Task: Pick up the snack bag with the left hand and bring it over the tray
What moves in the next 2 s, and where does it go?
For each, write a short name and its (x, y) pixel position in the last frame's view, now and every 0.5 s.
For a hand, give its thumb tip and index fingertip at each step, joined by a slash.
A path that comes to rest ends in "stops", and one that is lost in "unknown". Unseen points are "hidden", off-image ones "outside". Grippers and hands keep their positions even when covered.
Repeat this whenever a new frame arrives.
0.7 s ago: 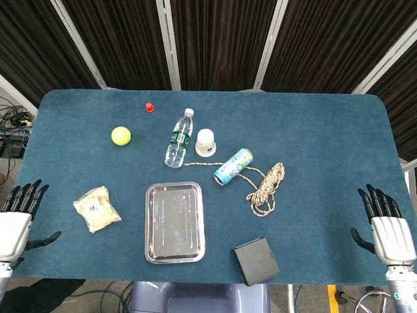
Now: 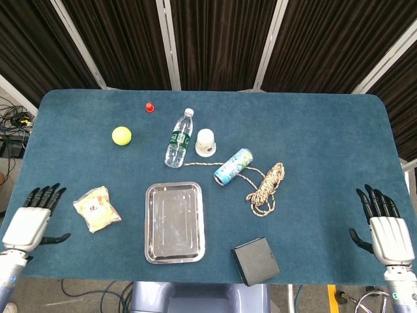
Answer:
pale snack bag: (96, 209) (96, 209) (102, 214) (120, 204) (160, 209)
left robot hand: (70, 235)/(66, 188) (94, 233)/(98, 190) (110, 224)/(106, 200) (127, 214)/(123, 188) (158, 220)/(162, 187)

